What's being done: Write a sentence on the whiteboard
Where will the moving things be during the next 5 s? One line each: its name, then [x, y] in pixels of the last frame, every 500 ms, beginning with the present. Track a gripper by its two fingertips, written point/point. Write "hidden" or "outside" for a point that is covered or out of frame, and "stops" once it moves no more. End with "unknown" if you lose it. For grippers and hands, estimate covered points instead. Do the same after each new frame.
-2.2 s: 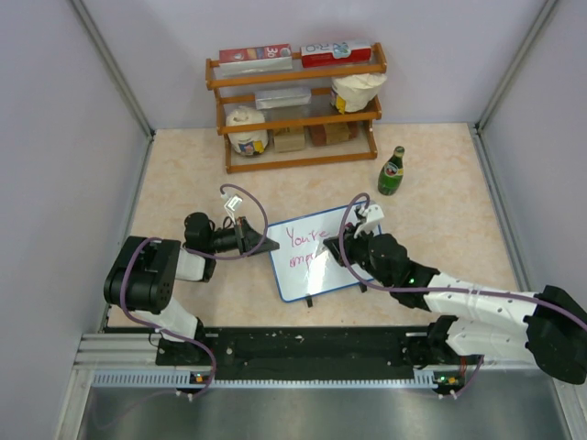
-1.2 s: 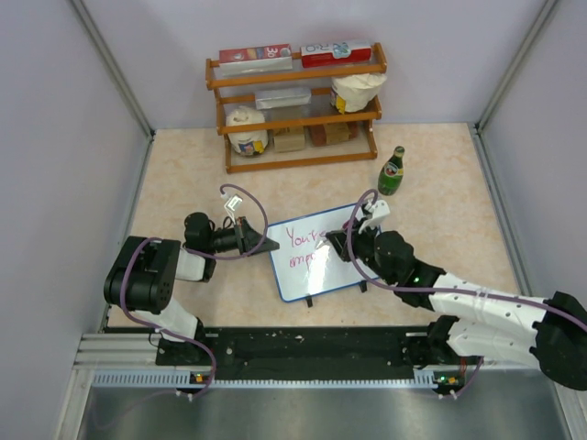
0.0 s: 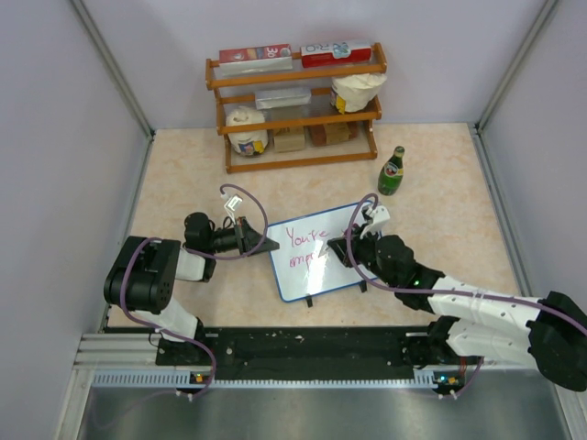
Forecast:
pink and white marker: [336, 242] [336, 240] [337, 237] [338, 236] [339, 235] stops
robot's right gripper: [331, 240]/[332, 239] [331, 239]/[332, 239] [332, 237]/[333, 237] [334, 233]/[335, 232] [334, 233]/[336, 232] [337, 232]/[338, 232] [336, 233]/[338, 233] [343, 233]/[344, 233] [341, 229]/[343, 229] stops

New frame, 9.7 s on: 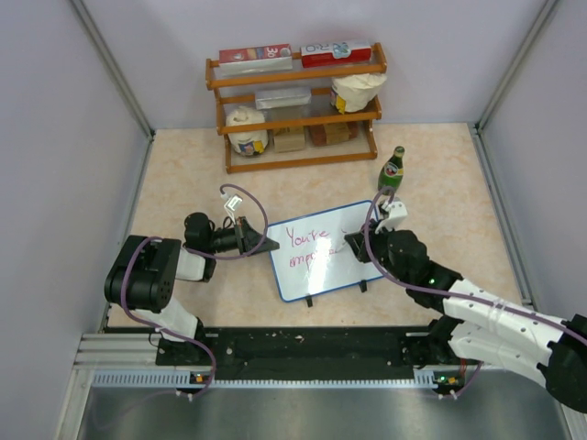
robot's right gripper: [348, 235]/[349, 234] [349, 230]/[351, 230] [348, 231]/[350, 230] [348, 236]/[349, 236] [349, 234]/[350, 234] [350, 230]/[351, 230] [352, 232]/[354, 232] [352, 236]/[353, 236] [352, 231]/[354, 231] [353, 229]/[354, 229] [360, 227]/[361, 227]

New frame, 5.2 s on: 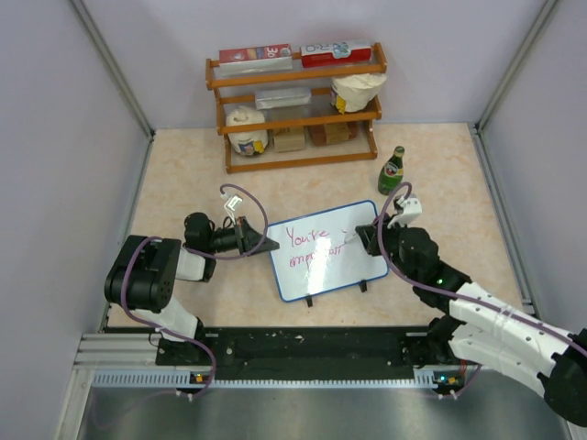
robot's right gripper: [359, 226]/[361, 226] [356, 225]/[357, 225] [357, 231]/[358, 230] [358, 236]/[359, 235] [361, 232]/[363, 231] [370, 219]/[371, 219] [367, 226]/[368, 226] [368, 229]/[369, 229] [367, 231]/[369, 231] [367, 228]/[369, 228] [369, 224]/[370, 224]

